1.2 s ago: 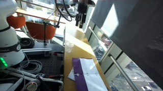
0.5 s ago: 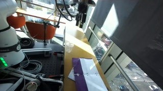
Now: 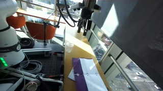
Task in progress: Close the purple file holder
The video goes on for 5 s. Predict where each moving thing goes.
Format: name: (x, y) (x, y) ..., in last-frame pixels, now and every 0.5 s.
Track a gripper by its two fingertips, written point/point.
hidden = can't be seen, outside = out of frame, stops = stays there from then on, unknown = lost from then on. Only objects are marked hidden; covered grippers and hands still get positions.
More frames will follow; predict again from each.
purple file holder: (87, 76) (87, 76) (87, 76) (87, 76) (87, 76) (87, 76) (87, 76) (87, 76) (87, 74) (88, 71) (91, 72)
gripper: (84, 35)/(79, 33) (99, 52)/(90, 45) (104, 64)/(97, 52) (108, 82)/(105, 68) outside/(105, 79) outside/(103, 86) outside/(103, 87) outside/(102, 88) outside/(102, 90) (105, 87)/(105, 87) (114, 73)/(113, 73)

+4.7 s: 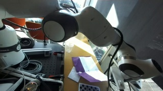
purple file holder: (88, 70) (93, 73) (93, 76) (90, 76) (88, 75) (88, 73) (87, 73) stops
gripper: (109, 81)/(109, 81) (116, 66)/(116, 66) (110, 61)/(110, 61) (102, 61)/(102, 61) (102, 58)/(102, 58) (100, 56)/(100, 56) (99, 54)/(95, 51) (98, 51)/(93, 45) (92, 47)/(88, 41) (88, 47)/(83, 42) (93, 47)/(87, 42)

